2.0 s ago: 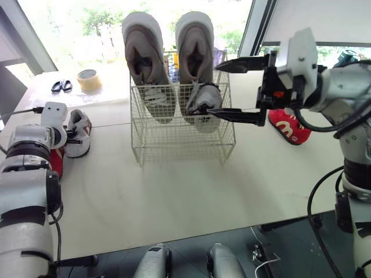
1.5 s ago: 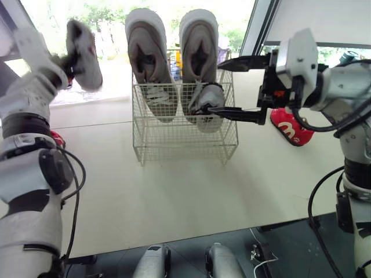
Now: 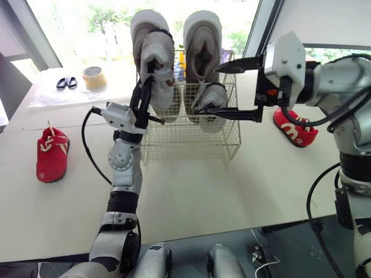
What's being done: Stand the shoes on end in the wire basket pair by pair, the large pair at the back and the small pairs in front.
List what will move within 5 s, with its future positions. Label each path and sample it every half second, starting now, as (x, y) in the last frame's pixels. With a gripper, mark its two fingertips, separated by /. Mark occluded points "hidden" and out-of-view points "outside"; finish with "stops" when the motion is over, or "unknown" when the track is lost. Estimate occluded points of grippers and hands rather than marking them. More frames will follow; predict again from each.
small white sneaker: (158, 71) (166, 90) (166, 111) (164, 111) (161, 112) stops
small red sneaker: (289, 125) (289, 125) (289, 125) (289, 125) (289, 125) (289, 125) (289, 125) (283, 112) (248, 101) (206, 92) (195, 82)
left gripper: (141, 79)/(150, 78) (143, 92)/(162, 103) (129, 112)/(155, 119) (143, 114)/(161, 126) (157, 115)/(168, 132) (168, 116)/(173, 138) (169, 119)/(176, 141) (168, 117)/(177, 138) (164, 105)/(172, 118) (159, 91)/(165, 94) (158, 84)/(164, 86)
right gripper: (214, 70)/(206, 111) (216, 70)/(209, 111) (217, 71)/(209, 111) (255, 93)/(242, 121) (292, 116)/(275, 130) (321, 131)/(299, 135) (308, 133)/(290, 136) (300, 121)/(291, 124) (276, 104)/(270, 111) (246, 85)/(244, 99) (242, 87)/(237, 103)

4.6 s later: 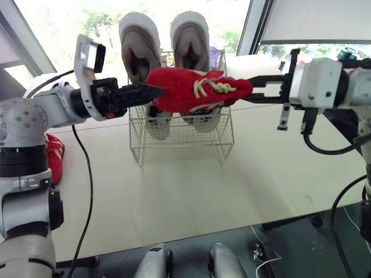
small red sneaker: (198, 90) (194, 80) (191, 71) (198, 56) (197, 53) (202, 98) (214, 123) (213, 127) (215, 126) (219, 126) (219, 126)
left gripper: (158, 88)/(164, 90) (158, 83)/(164, 85) (159, 79)/(165, 81) (166, 69)/(173, 69) (165, 67)/(172, 66) (159, 82)/(165, 83) (156, 82)/(161, 84) (149, 82)/(157, 85) (112, 82)/(126, 86) (64, 90)/(68, 94) (45, 132)/(45, 136)
right gripper: (241, 82)/(238, 97) (243, 88)/(236, 105) (245, 94)/(234, 112) (211, 61)/(205, 61) (217, 54)/(211, 55) (214, 92)/(210, 101) (222, 112)/(220, 125) (223, 108)/(219, 131) (235, 77)/(228, 115) (213, 66)/(212, 113) (204, 70)/(206, 118)

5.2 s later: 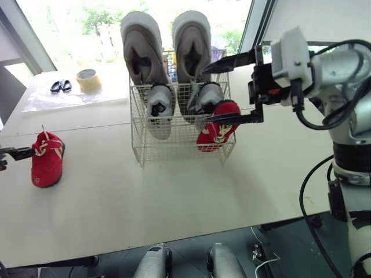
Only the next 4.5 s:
small red sneaker: (48, 159) (65, 116) (82, 73) (101, 55) (123, 75) (144, 94) (156, 109) (154, 118) (153, 127) (150, 129)
left gripper: (38, 149)/(36, 152) (55, 109)/(56, 114) (72, 69)/(76, 75) (90, 53)/(96, 59) (109, 73)/(116, 78) (128, 93)/(136, 97) (135, 109)/(148, 115) (124, 119)/(147, 130) (114, 128)/(146, 146) (102, 110)/(126, 133)
right gripper: (200, 71)/(203, 120) (206, 70)/(207, 118) (212, 69)/(212, 115) (215, 70)/(213, 115) (212, 72)/(212, 116) (209, 74)/(210, 117) (209, 77)/(210, 119) (214, 80)/(213, 119) (219, 82)/(216, 120) (252, 93)/(244, 126)

